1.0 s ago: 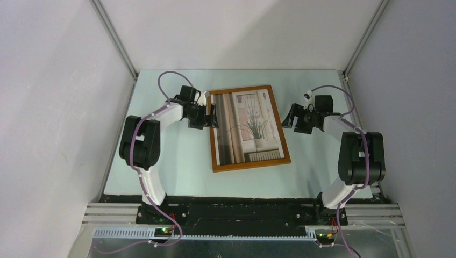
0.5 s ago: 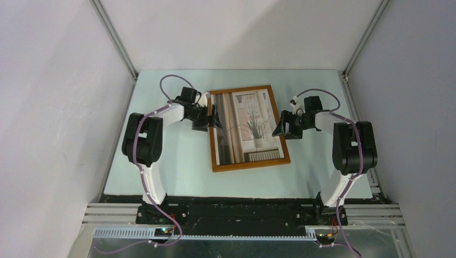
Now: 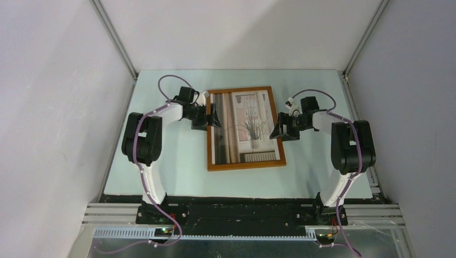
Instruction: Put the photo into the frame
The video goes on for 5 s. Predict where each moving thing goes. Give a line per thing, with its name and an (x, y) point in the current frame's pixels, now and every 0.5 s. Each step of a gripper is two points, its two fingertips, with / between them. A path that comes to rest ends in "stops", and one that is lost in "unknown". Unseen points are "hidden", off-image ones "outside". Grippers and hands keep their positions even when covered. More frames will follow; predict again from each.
robot's left gripper: (208, 130)/(222, 127) (205, 128)/(219, 126) (204, 131)/(218, 131) (202, 138)/(216, 140) (200, 139)/(214, 141) (189, 137)/(206, 140) (167, 114)/(188, 118) (148, 115)/(171, 115) (142, 114)/(165, 112) (147, 120)/(169, 119) (148, 121)/(170, 119)
robot's right gripper: (270, 138)/(280, 140) (266, 142)/(276, 144) (266, 144)/(275, 145) (266, 147)/(275, 147) (264, 149)/(274, 149) (277, 139)/(290, 141) (296, 126)/(314, 127) (318, 118)/(340, 119) (333, 130)/(358, 134) (325, 127)/(349, 129) (327, 129)/(351, 131)

